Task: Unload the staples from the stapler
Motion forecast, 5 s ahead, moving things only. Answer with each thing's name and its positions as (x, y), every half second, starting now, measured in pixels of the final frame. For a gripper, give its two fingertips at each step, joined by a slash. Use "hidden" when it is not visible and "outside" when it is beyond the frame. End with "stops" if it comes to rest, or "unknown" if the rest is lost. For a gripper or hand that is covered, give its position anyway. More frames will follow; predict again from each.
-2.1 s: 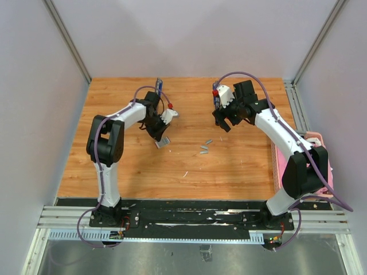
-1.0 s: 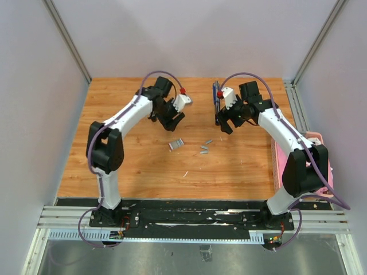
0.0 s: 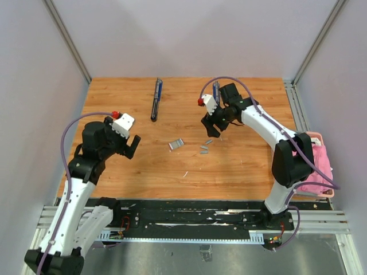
robot's right gripper: (209, 135)/(216, 124) (206, 138)/(211, 128) (205, 148)/(206, 140) (204, 150)/(205, 144) (202, 150)/(201, 148) (201, 151)/(201, 150) stops

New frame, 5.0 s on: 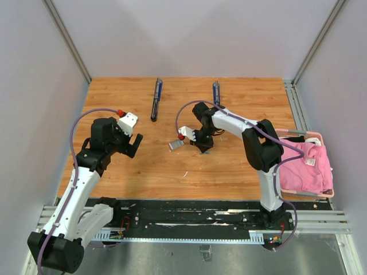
robot's right gripper: (202, 152)/(202, 152) (203, 150)/(203, 149) (205, 152)/(205, 151) (204, 151)/(204, 151) (202, 151)/(202, 150) (202, 150)/(202, 150) (203, 150)/(203, 150) (203, 151)/(203, 151) (203, 152)/(203, 150) (201, 147)/(202, 142) (205, 146)/(208, 136)

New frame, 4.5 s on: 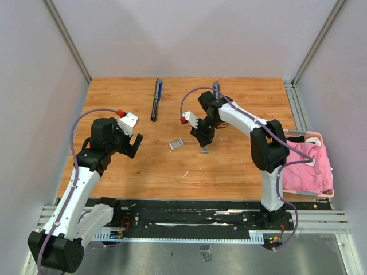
robot's right gripper: (202, 146)/(202, 141) (205, 146)/(208, 136) (202, 146)/(204, 135) (202, 148)/(204, 136) (203, 148)/(205, 137) (204, 145)/(207, 133) (204, 145)/(205, 133) (202, 147)/(203, 143) (203, 149)/(203, 146) stops

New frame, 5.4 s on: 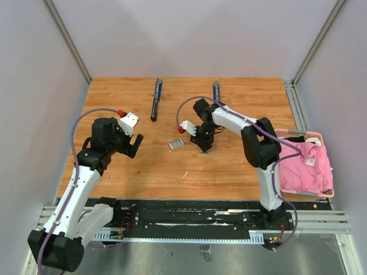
grey staple strip: (204, 152) (204, 152) (204, 150) (203, 148) (201, 145) (192, 145) (182, 144) (177, 144) stops
robot's right gripper: (204, 151)/(204, 147) (204, 151)/(204, 148) (204, 150)/(204, 148) (204, 149)/(204, 149) (202, 143)/(202, 142) (186, 134)/(186, 133) (175, 139)/(175, 139) (175, 143)/(175, 142) stops

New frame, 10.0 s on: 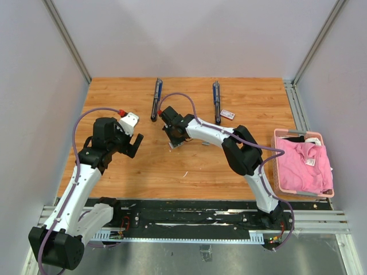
robot's right gripper: (175, 144)/(176, 143) (176, 143)/(177, 143) (176, 143)/(178, 142) (171, 136)/(182, 130) (172, 138)/(184, 131) (173, 142)/(185, 135) stops

